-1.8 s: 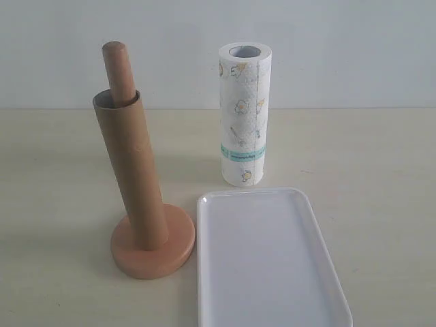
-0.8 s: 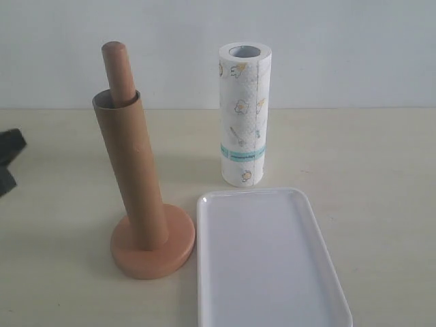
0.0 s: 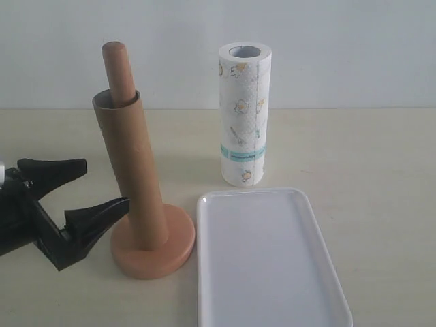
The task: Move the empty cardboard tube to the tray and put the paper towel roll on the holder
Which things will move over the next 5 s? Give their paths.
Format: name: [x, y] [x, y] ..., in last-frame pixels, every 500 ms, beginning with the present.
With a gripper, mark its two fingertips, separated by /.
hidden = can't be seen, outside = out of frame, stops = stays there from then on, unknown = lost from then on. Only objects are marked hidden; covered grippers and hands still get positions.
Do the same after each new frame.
brown cardboard tube: [132, 168] [132, 168] [128, 158] [123, 119] [106, 41] [112, 20] [203, 61] [337, 129] [309, 172] [283, 214] [268, 240]
robot's left gripper: [89, 165]/[127, 201] [117, 129]/[154, 173] [124, 130]/[146, 150] [120, 97]/[143, 113] outside outside outside [345, 46]/[381, 30] [305, 128]/[331, 113] [267, 176]/[295, 166] [257, 203]/[284, 192]

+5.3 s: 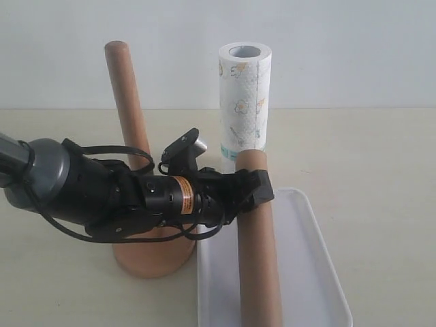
brown cardboard tube: [258, 243] [259, 244] [261, 245] [291, 239] [312, 236] [298, 237] [286, 237] [296, 237] [288, 237] [295, 237] [295, 237]
robot's left gripper: [247, 205]/[274, 193] [244, 207]/[271, 193] [241, 211]/[267, 196] [237, 212]/[271, 194] [243, 209]/[276, 190] [305, 185]/[311, 182] [379, 184]/[382, 184] [302, 179]/[305, 180] [154, 185]/[157, 187] [153, 185]/[156, 186] [117, 119]/[118, 117]

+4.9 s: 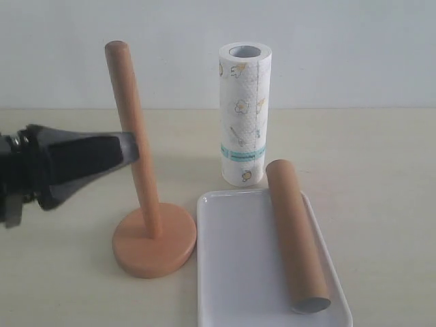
robot's left gripper: [135, 146]/[137, 146] outside outside outside outside outside outside stops

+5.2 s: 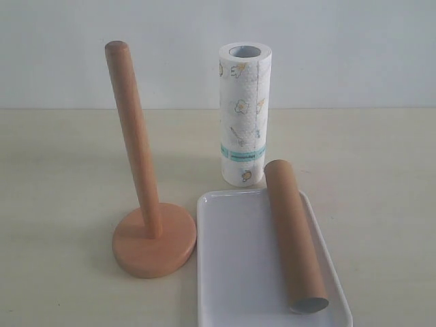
white patterned paper towel roll: [244, 114] [244, 114] [244, 114] [244, 114] [244, 114] [244, 114] [244, 113] [246, 104] [249, 64] [252, 27] [250, 7]
robot's right gripper: outside [385, 105]/[387, 105] [301, 128]/[346, 117] [230, 123]/[282, 103] [225, 118]/[273, 102] [222, 116]/[268, 102] [225, 117]/[268, 105] [228, 116]/[263, 106] [226, 66]/[267, 52] outside outside

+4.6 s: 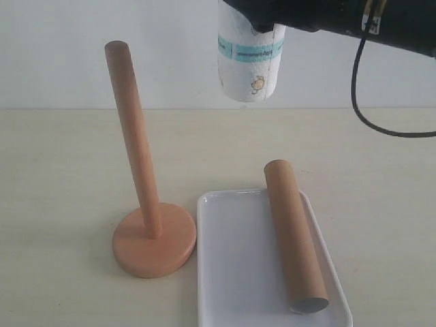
white patterned paper towel roll: [251, 20] [250, 3] hidden hidden [113, 3] [120, 10] [127, 36] [131, 73] [135, 110] [140, 141] [144, 160]
robot's right gripper: outside outside outside outside outside outside outside [99, 48]/[140, 34] [111, 122]/[143, 100] [124, 158]/[152, 136] [129, 173]/[155, 151]

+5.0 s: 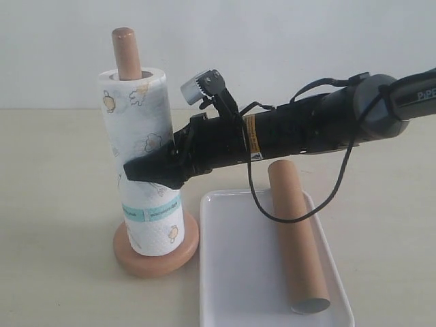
robot's right gripper: [129, 173]/[155, 151] [128, 170]/[157, 150] [126, 188]/[163, 166] [126, 188]/[162, 165] [114, 153]/[156, 127] [99, 105]/[151, 77] [50, 3]/outside outside outside outside [241, 209]/[242, 208]

